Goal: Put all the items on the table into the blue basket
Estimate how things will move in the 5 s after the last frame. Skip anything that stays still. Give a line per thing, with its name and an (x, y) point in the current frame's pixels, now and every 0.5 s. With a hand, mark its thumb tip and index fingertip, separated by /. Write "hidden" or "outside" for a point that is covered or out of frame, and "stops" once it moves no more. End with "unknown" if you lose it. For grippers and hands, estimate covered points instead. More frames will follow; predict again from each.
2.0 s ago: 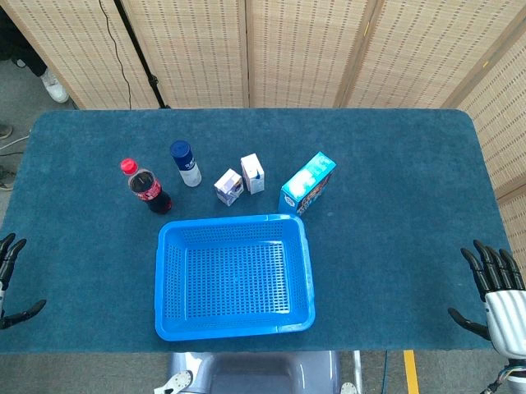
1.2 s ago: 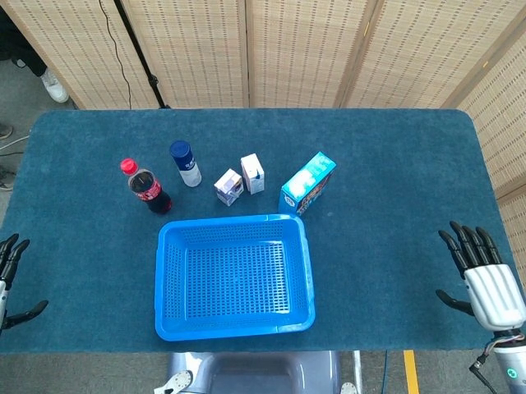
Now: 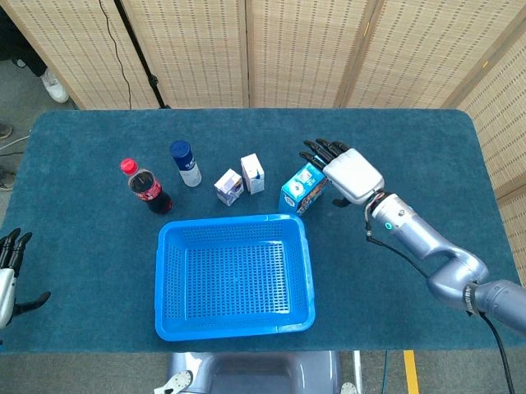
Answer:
blue cookie box: (307, 186) (307, 186) (309, 183) (322, 200) (276, 250) (261, 263) (283, 254) (274, 251) stops
left robot hand: (49, 293)/(30, 234) (49, 289)/(30, 231) (51, 291)/(33, 231) (54, 292)/(38, 233) (53, 292)/(36, 233) (49, 293)/(30, 233) (53, 294)/(36, 234) (54, 295)/(37, 235) (56, 286)/(37, 227) (75, 257)/(48, 197) (116, 206)/(85, 148)
right robot hand: (334, 202)/(300, 154) (318, 198)/(289, 163) (325, 194)/(304, 160) (349, 215)/(328, 181) (287, 262)/(271, 244) (258, 275)/(241, 267) (273, 269)/(254, 257) (288, 252)/(264, 233) (370, 247)/(351, 200) (403, 269)/(406, 212) (413, 271)/(419, 213)

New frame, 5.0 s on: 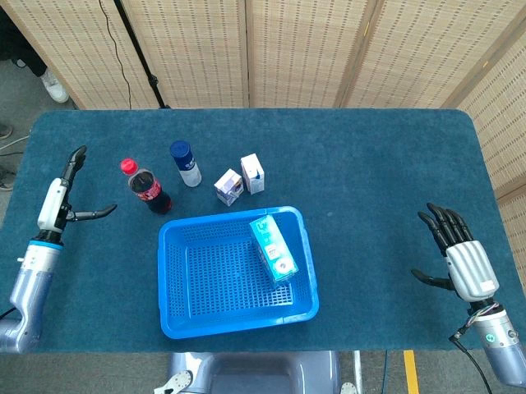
cola bottle with red cap: (148, 189) (148, 189) (150, 185) (142, 183) (157, 201) (207, 253) (228, 280) (235, 290) stops
left robot hand: (116, 206)/(85, 148) (149, 205)/(128, 151) (159, 190)/(156, 160) (152, 190)/(149, 158) (168, 213)/(171, 175) (215, 269)/(228, 231) (234, 299)/(253, 255) (236, 315)/(263, 250) (220, 304)/(244, 229) (160, 243)/(154, 164) (115, 188)/(83, 129)

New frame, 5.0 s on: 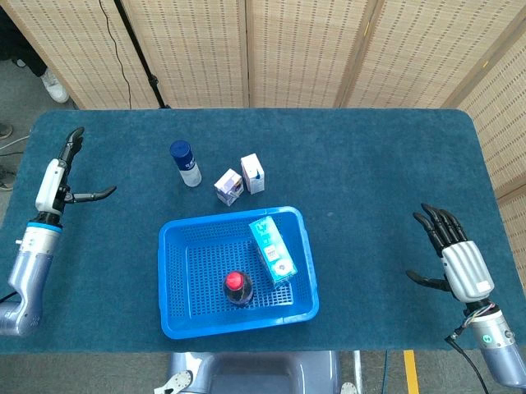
white bottle with navy cap: (186, 163) (186, 163) (186, 163) (186, 160) (187, 169) (191, 204) (210, 237) (227, 254) stops
left robot hand: (115, 188)/(83, 129) (155, 185)/(131, 135) (183, 181)/(166, 133) (191, 169)/(178, 135) (189, 178)/(185, 155) (190, 216)/(201, 192) (207, 250)/(224, 225) (223, 271)/(243, 232) (212, 263)/(231, 212) (184, 222)/(191, 171) (190, 190)/(187, 144)

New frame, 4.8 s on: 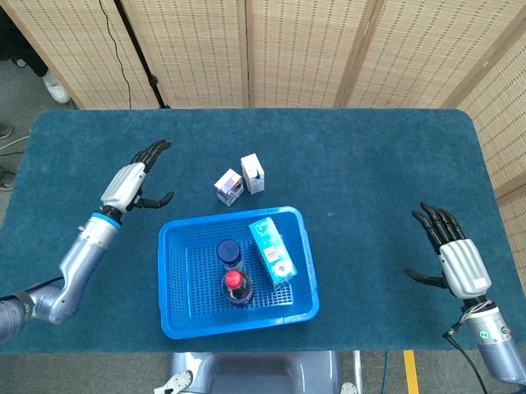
purple and white carton: (229, 187) (230, 187) (229, 187) (229, 187) (223, 183) (219, 173) (210, 196) (204, 217) (213, 234) (227, 250) (227, 250)
left robot hand: (173, 193)/(170, 144) (215, 185)/(211, 143) (235, 192)/(228, 148) (233, 192)/(223, 151) (224, 188)/(223, 162) (220, 178)/(220, 151) (209, 201)/(218, 172) (201, 224)/(219, 195) (209, 241)/(229, 216) (209, 244)/(230, 204) (204, 215)/(221, 167)

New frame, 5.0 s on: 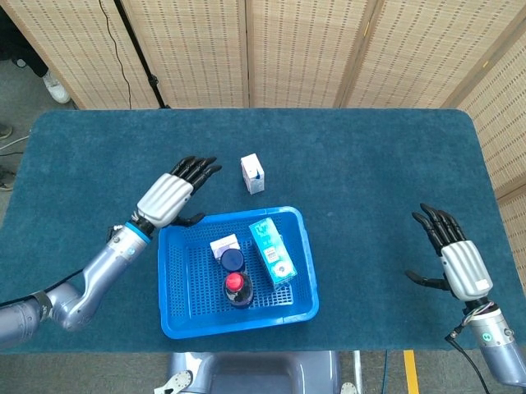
white and blue carton: (252, 174) (252, 174) (252, 174) (252, 174) (251, 171) (246, 163) (199, 185) (196, 263) (198, 277) (208, 277) (213, 280)
left robot hand: (204, 215)/(221, 167) (218, 198)/(244, 157) (231, 188)/(260, 151) (241, 182)/(268, 151) (246, 174)/(260, 154) (237, 166)/(251, 148) (184, 190)/(201, 172) (180, 265)/(201, 252) (186, 281)/(207, 268) (191, 281)/(215, 266) (178, 276)/(213, 245)
right robot hand: (406, 273)/(413, 214) (409, 270)/(417, 211) (413, 267)/(423, 208) (416, 264)/(427, 206) (416, 264)/(428, 206) (411, 268)/(422, 209) (408, 268)/(415, 211) (408, 268)/(415, 211) (411, 266)/(421, 209) stops

